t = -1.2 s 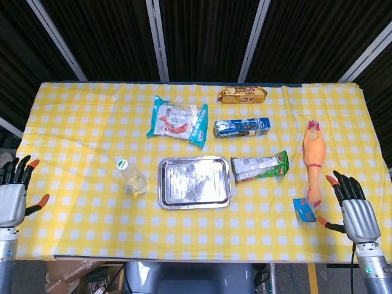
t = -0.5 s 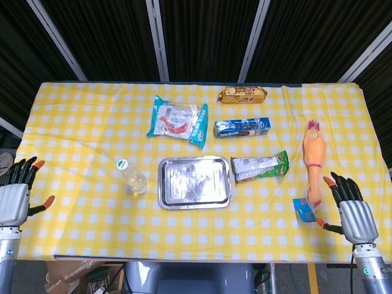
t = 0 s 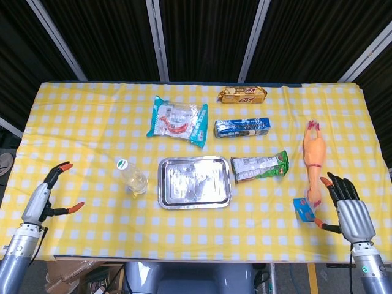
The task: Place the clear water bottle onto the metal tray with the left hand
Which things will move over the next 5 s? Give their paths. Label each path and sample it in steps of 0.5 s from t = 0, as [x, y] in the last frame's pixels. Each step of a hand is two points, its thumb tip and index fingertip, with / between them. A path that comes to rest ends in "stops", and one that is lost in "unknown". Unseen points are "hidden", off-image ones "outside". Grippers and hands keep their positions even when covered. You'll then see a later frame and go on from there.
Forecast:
clear water bottle: [133, 178] [133, 178] [137, 178] [138, 175] [162, 170] [162, 178] [154, 175] [131, 171] [171, 174] [154, 174] [134, 172]
left robot hand: [83, 203]/[72, 165] [128, 197]/[122, 159] [147, 191]/[145, 165] [148, 183]/[148, 167] [171, 178]/[170, 162] [171, 189]/[175, 171] [163, 184]/[165, 167] [141, 179]/[143, 165] [181, 182]/[183, 165] [165, 181]/[167, 164] [145, 178]/[147, 162]
right robot hand: [314, 219]/[321, 178] [312, 219]/[319, 178] [313, 219]/[320, 178] [312, 219]/[319, 178] [312, 218]/[319, 178] [310, 219]/[316, 178] [309, 219]/[315, 178] [309, 220]/[314, 179] [310, 219]/[315, 178] [308, 220]/[313, 179] [306, 220]/[309, 180]

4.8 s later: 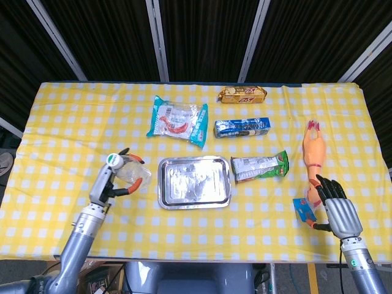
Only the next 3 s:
clear water bottle: [130, 172] [139, 171] [160, 170] [178, 172] [183, 176] stops
left robot hand: [141, 178]/[144, 163] [150, 177]/[151, 161] [169, 178]/[169, 163] [186, 179]/[184, 164] [191, 187]/[188, 164] [166, 191]/[160, 152] [85, 175]/[75, 145]

